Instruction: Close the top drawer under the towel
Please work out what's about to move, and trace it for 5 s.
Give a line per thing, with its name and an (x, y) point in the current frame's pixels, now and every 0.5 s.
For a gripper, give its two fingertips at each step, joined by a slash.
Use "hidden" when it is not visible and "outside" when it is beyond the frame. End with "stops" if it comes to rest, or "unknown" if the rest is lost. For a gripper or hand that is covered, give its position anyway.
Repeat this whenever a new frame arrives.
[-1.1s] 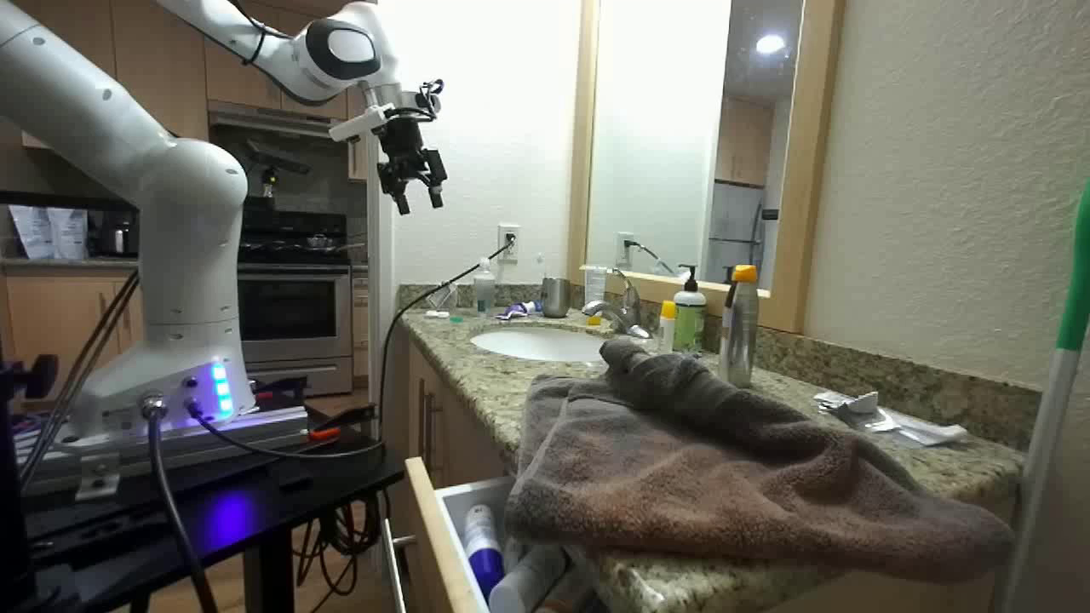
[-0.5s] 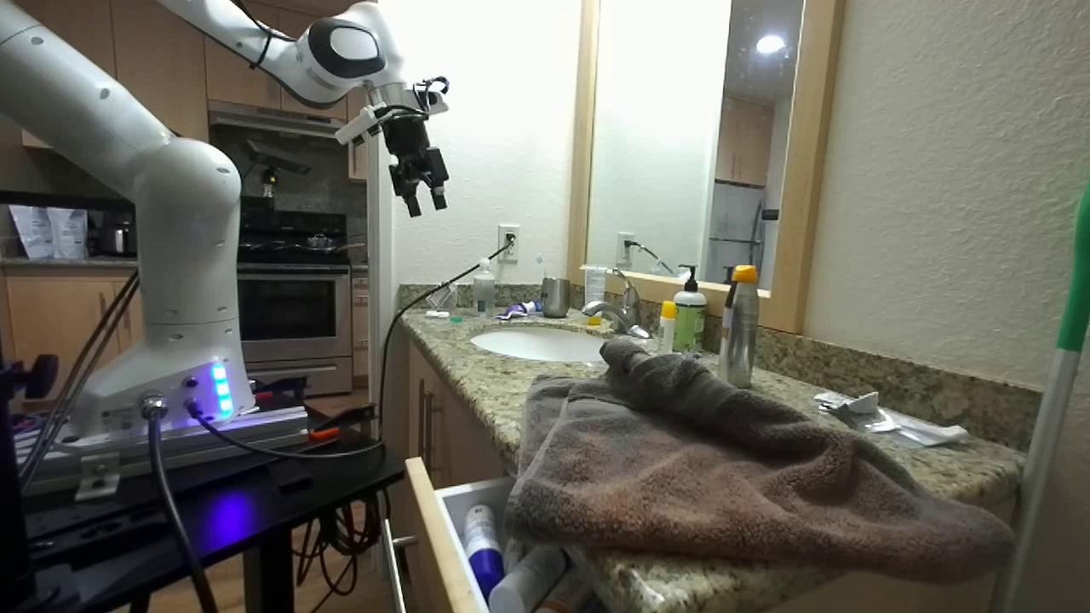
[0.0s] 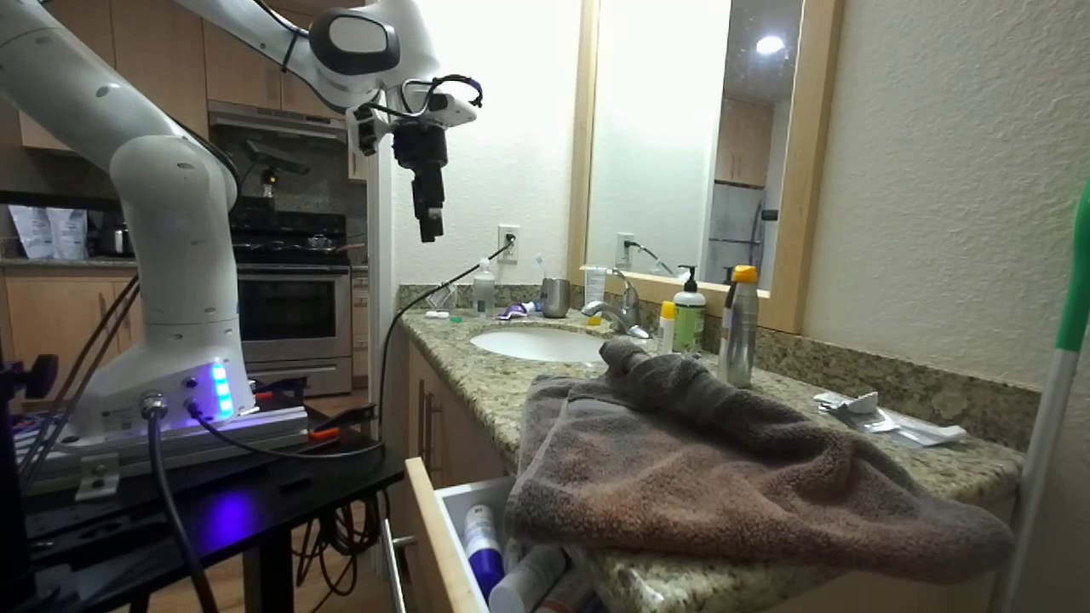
light wooden drawer with metal handle: (497, 555) (497, 555) (497, 555) (497, 555) (497, 555) (497, 555) (497, 555) (501, 554) (521, 551) (535, 548) (549, 546)
gripper: (439, 234)/(430, 241) (417, 248)/(419, 254) (382, 288)/(408, 294) (288, 379)/(355, 379) (302, 382)/(373, 385) (272, 440)/(357, 454) (255, 478)/(342, 504) (303, 477)/(387, 494) (336, 477)/(414, 492) (311, 501)/(375, 532) (381, 486)/(423, 522)

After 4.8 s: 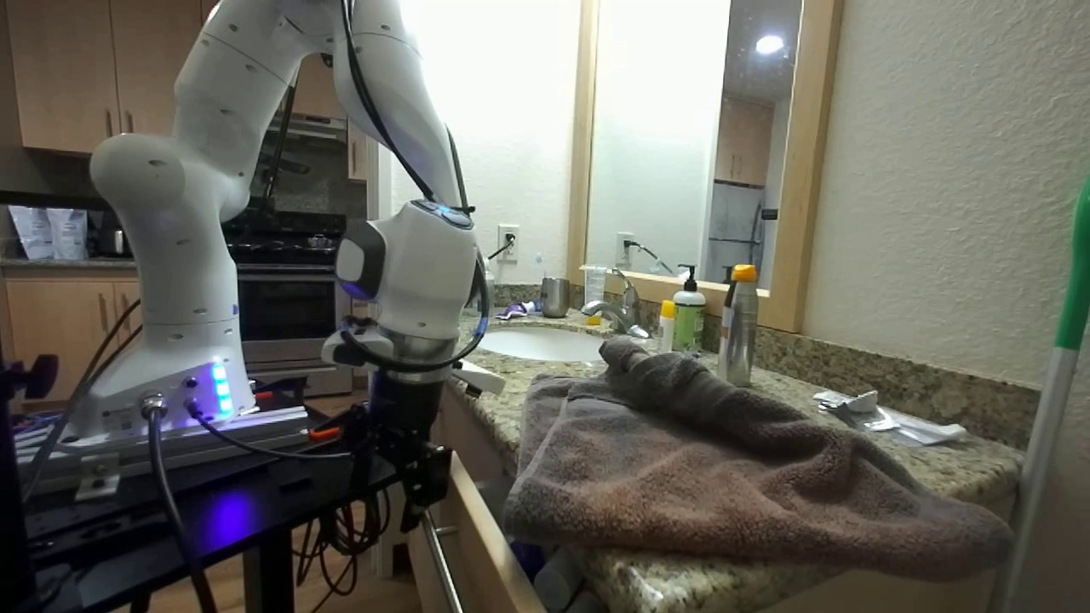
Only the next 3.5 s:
light wooden drawer with metal handle: (535, 548) (568, 543) (576, 541) (576, 541) (576, 541) (579, 541) (609, 537) (621, 535)
gripper: (357, 493)/(407, 528) (407, 482)/(443, 517) (423, 477)/(457, 513) (416, 480)/(452, 516) (376, 508)/(407, 550) (414, 498)/(441, 537) (455, 500)/(473, 536) (456, 495)/(486, 528)

